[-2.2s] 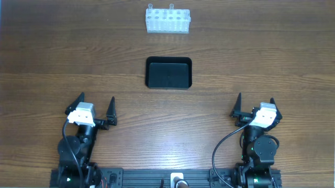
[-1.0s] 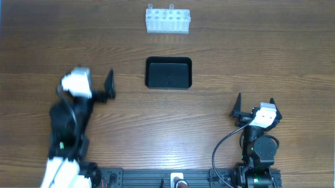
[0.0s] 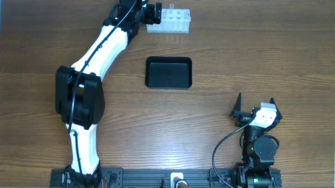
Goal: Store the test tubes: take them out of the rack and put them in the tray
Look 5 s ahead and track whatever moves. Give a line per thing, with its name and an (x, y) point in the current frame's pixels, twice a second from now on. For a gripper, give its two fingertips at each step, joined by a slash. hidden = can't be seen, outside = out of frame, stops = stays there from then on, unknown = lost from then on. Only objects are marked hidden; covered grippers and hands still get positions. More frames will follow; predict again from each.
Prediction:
clear test tube: hidden hidden hidden hidden hidden hidden hidden hidden (155, 34) (155, 42) (155, 54)
robot's left gripper: (135, 3)/(159, 6) (138, 4)/(158, 6) (142, 5)/(158, 6) (144, 7)/(156, 8) (149, 6)/(154, 7) (150, 6)/(153, 6) (150, 6)/(153, 6) outside outside (156, 41)/(159, 41) (155, 54)/(157, 54)

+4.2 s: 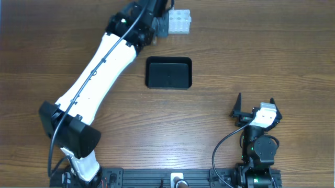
clear test tube: (155, 34) (155, 47) (154, 59) (154, 72) (157, 75) (156, 75) (154, 75) stops
robot's left gripper: (154, 20)/(157, 20) (156, 48)/(158, 48) (153, 58)/(156, 58) (149, 59)/(159, 59) (150, 3)/(168, 2) (158, 15)/(174, 16) (164, 11)/(173, 11) (166, 11)/(170, 12) (166, 10)/(168, 10) (166, 9)/(168, 9) outside

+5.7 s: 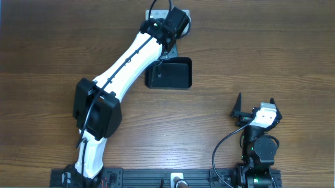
clear test tube: (161, 66) (160, 71) (163, 77) (169, 84) (170, 86) stops
robot's left gripper: (159, 53)/(161, 53) (159, 59)/(162, 58) (153, 41)/(168, 38) outside outside (22, 33)/(64, 29) (57, 87)/(89, 86) stops
robot's right gripper: (241, 94)/(271, 99) (241, 94)/(271, 99) (241, 94)/(271, 99) (241, 94)/(271, 99) (241, 94)/(271, 99) (241, 94)/(271, 99) (241, 94)/(271, 99) (241, 94)/(271, 99) (241, 94)/(270, 99) (245, 85)/(275, 90) (205, 37)/(234, 32)

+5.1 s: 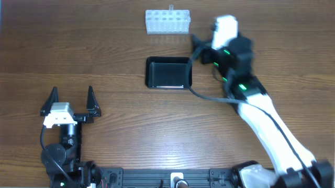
clear test tube: (171, 15) hidden hidden hidden hidden hidden hidden hidden hidden hidden (178, 33)
robot's right gripper: (190, 34)/(218, 28) (157, 12)/(183, 9) (154, 6)/(178, 5) (155, 5)/(178, 4) (161, 7)/(175, 7) (164, 7)/(174, 6) (166, 7)/(172, 6) (170, 7)/(173, 6) (170, 7)/(172, 6) outside (172, 25)/(175, 25)

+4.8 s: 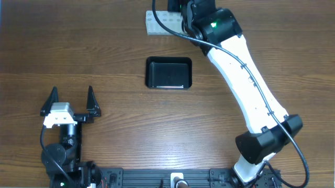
clear test tube: (184, 22) (170, 50) (161, 68) (159, 71) (157, 74) stops
clear test tube: hidden hidden (187, 27) hidden hidden hidden hidden hidden hidden hidden (195, 22)
robot's right gripper: outside (166, 49)/(168, 49) (160, 56)/(162, 56) (155, 60)/(162, 60) (147, 40)/(172, 38) (176, 5)/(201, 3) (178, 10)/(199, 9) (181, 13)/(192, 12) (184, 13)/(188, 12) (185, 12)/(187, 12) outside

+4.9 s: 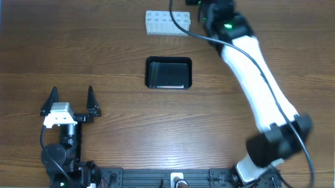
clear test tube: (199, 13) (176, 57) (169, 67) (166, 72) (167, 76) (172, 78) (173, 80) (173, 82) stops
robot's right gripper: outside (176, 43)/(179, 43) (168, 55)/(171, 55) (164, 61)/(168, 61) (157, 54)/(172, 54) (219, 16)/(252, 19) (252, 71)/(288, 73) (245, 96)/(277, 99) (234, 94)/(263, 95) stops

